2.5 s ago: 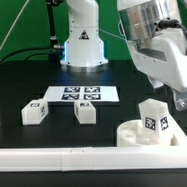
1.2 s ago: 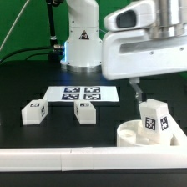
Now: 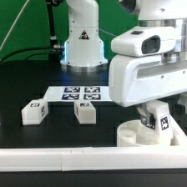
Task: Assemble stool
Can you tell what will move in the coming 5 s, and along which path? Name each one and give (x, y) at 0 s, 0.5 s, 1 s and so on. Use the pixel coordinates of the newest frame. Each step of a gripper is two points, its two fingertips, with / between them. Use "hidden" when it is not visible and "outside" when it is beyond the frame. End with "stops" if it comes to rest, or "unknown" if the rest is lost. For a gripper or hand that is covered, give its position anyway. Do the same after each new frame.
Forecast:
white tagged stool leg: (155, 122) (160, 122) (163, 122) (164, 123) (165, 124) stops
gripper: (150, 123)/(178, 114) (155, 121)/(173, 118) (155, 119)/(175, 122) (158, 118)/(173, 123) (161, 117)/(167, 124) (169, 119)/(162, 126) (171, 119)/(164, 126) (170, 100)/(183, 109) (159, 95)/outside (155, 99)/outside (161, 104)/outside

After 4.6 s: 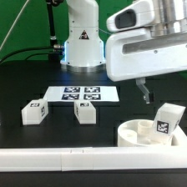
white tagged stool leg: (165, 125) (165, 125) (165, 125) (164, 125) (160, 124) (147, 125) (134, 125) (128, 124) (125, 122) stops
round white stool seat: (145, 137) (145, 137) (145, 137) (144, 135) (143, 129) (144, 132) (144, 135) (145, 137) stops
gripper: (155, 101)/outside (160, 104)/outside (157, 120)/(178, 109) (160, 125)/(177, 119) (150, 126)/(169, 124) (137, 127)/(158, 128) (129, 124)/(147, 128) (122, 118)/(128, 126) (123, 115)/(127, 124) (109, 95)/(118, 105) (108, 96)/(117, 105)

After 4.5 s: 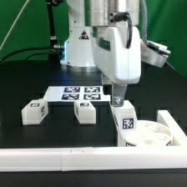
gripper: (109, 95)/(118, 105) (108, 96)/(117, 105) (81, 99)/(93, 105) (65, 101)/(86, 105) (55, 95)/(85, 93) (55, 97)/(88, 94) (69, 97)/(101, 96) (71, 100)/(101, 99) (70, 102)/(99, 101) (72, 109)/(99, 109) (71, 111)/(95, 112)

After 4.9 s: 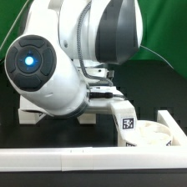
white tagged stool leg: (85, 111) (84, 105) (84, 99) (90, 82) (128, 65) (144, 69) (152, 76) (162, 83) (169, 92) (166, 98) (168, 109)
gripper: (69, 111)/(97, 112) (75, 111)/(89, 112) (75, 104)/(89, 104) (84, 78)/(99, 77) (118, 62)/(136, 62) (134, 65)/(152, 64) (147, 73)/(164, 73) (152, 79)/(169, 79) (159, 82)/(174, 84) (162, 93)/(177, 95) (162, 103)/(176, 104)

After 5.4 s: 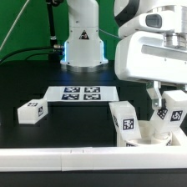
white tagged stool leg: (169, 115) (170, 117) (170, 120) (168, 119) stops
gripper: (163, 108)/(178, 109) (164, 113)/(178, 114) (164, 114)/(178, 115) (158, 114)/(184, 116) (157, 113)/(185, 115) (151, 78)/(182, 78) (152, 85)/(184, 83) (153, 87)/(183, 83) (160, 91)/(180, 86) (167, 104)/(175, 93) (175, 108)/(173, 95)

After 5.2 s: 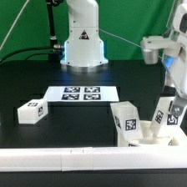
white tagged stool leg: (127, 123) (127, 123) (125, 122) (124, 120) (125, 117) (124, 115) (125, 113) (125, 113) (124, 114) (126, 113) (123, 116)
white tagged stool leg: (168, 119) (169, 120) (167, 121) (165, 122) (164, 123) (156, 125) (152, 126) (151, 126) (151, 125) (150, 124) (150, 122)
gripper: (175, 109)/(170, 95) (169, 119)/(162, 104) (166, 116)/(163, 108) (156, 116)/(161, 109) (155, 116)/(167, 112) (144, 116)/(163, 115) (143, 116)/(164, 118) (148, 115)/(165, 122) (152, 114)/(163, 123) (163, 117)/(159, 124) (169, 114)/(162, 126)

